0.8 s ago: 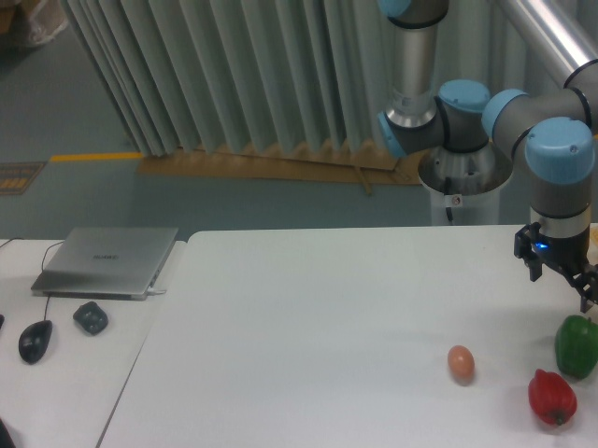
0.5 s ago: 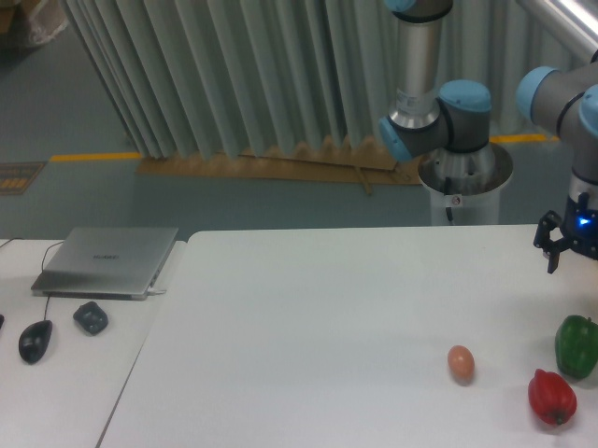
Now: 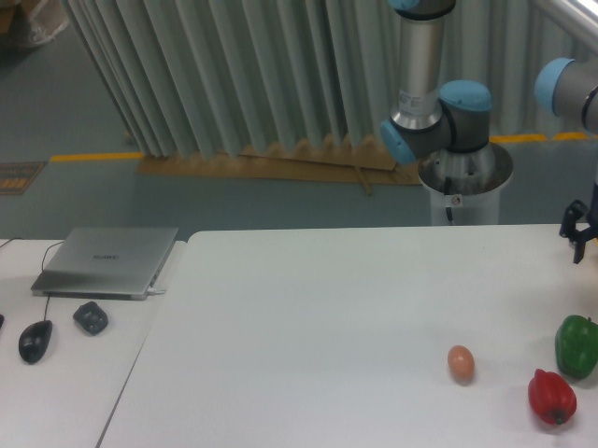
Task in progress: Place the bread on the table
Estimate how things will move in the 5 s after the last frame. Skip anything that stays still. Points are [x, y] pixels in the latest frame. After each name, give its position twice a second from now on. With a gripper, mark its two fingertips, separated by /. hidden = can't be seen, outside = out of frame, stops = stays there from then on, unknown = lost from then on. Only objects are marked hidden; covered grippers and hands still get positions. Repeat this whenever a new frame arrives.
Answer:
gripper: outside/[583, 261] outside outside outside outside outside outside outside outside outside outside

